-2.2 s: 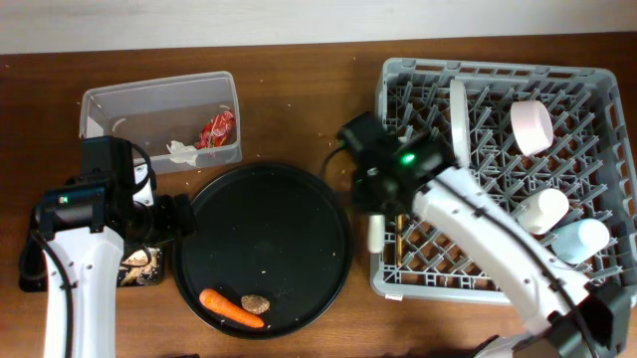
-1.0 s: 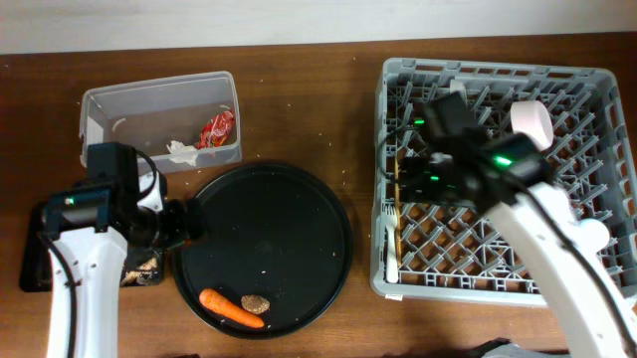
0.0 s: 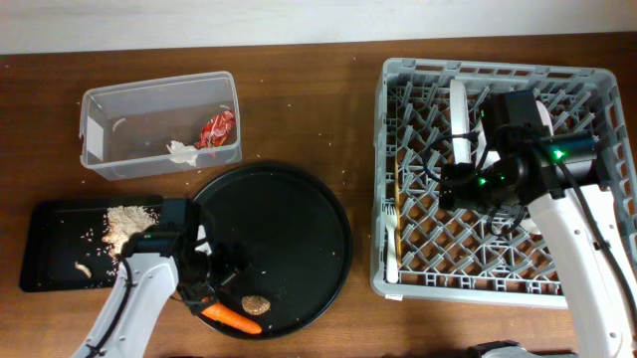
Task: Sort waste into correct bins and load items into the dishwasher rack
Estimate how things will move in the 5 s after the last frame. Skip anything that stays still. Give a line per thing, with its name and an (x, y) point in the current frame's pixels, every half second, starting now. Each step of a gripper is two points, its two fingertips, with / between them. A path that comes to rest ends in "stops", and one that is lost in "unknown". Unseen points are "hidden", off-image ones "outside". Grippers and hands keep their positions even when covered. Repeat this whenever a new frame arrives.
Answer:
orange carrot: (228, 316) (232, 310) (235, 308) (238, 306) (237, 299) (233, 288) (230, 278) (161, 252) (107, 259) stops
robot's left gripper: (219, 298)/(255, 266) (209, 304)/(246, 269) (217, 315)/(250, 280) (225, 293)/(238, 278) (218, 292)/(232, 278) (219, 295)/(230, 283) (216, 274)/(227, 265) (127, 241)/(137, 228) (73, 259)/(78, 245) (76, 270)/(86, 243) (125, 223)/(146, 198)

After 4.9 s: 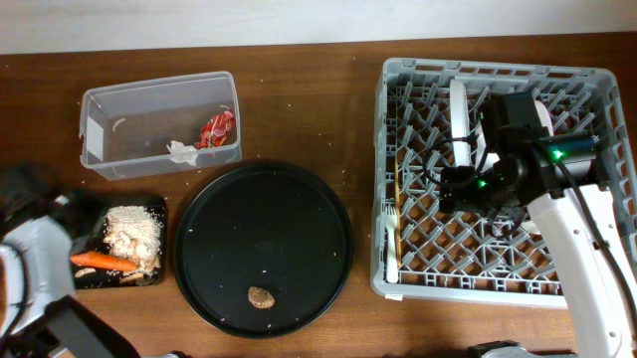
brown walnut-like food scrap: (261, 297) (261, 297) (261, 297) (262, 298) (264, 293) (259, 276) (191, 233) (88, 225) hidden hidden (76, 217)
robot's left gripper: (94, 231)/(110, 204) (207, 257)/(249, 232) (253, 312)/(291, 281) (251, 308)/(281, 282) (258, 302)/(278, 284) (251, 282)/(264, 270) (183, 238)/(192, 225) (80, 236)/(85, 221) (73, 256)/(85, 223) (100, 213)/(127, 177) (201, 225)/(253, 224)
robot's right gripper: (443, 201)/(492, 206) (443, 201)/(492, 207) (443, 202)/(492, 207) (444, 203)/(493, 209) (444, 203)/(493, 209) (444, 203)/(493, 209) (444, 203)/(493, 209) (444, 203)/(493, 209) (444, 204)/(493, 209) (433, 198)/(483, 204) (432, 188)/(483, 195)

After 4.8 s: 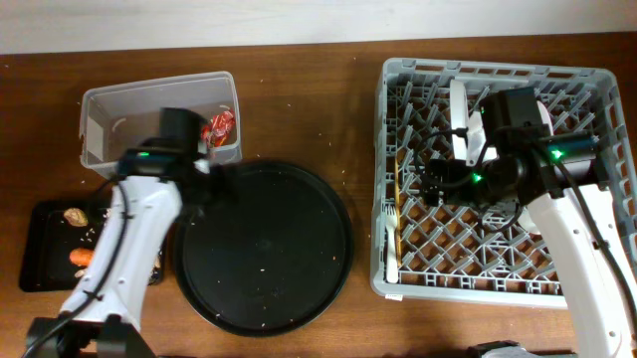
robot's left gripper: (187, 207)/(235, 191) (162, 214)/(219, 209) (111, 266)/(179, 256) (116, 284)/(182, 274) (116, 287)/(182, 276) (117, 287)/(182, 277) (116, 287)/(182, 277) (116, 287)/(182, 277) (116, 287)/(182, 277) (116, 287)/(182, 277) (109, 277)/(174, 262)
robot's right gripper: (422, 192)/(475, 198) (452, 202)/(505, 209) (479, 234)/(542, 234) (476, 245)/(538, 245) (476, 245)/(538, 245) (459, 229)/(519, 218) (447, 214)/(503, 202) (450, 216)/(503, 214) stops

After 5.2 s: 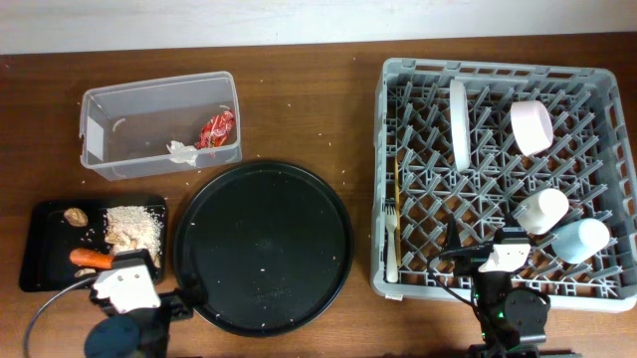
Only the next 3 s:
robot's left gripper: (126, 258)/(187, 247) (148, 220)/(205, 218) (168, 227)/(221, 228) stops

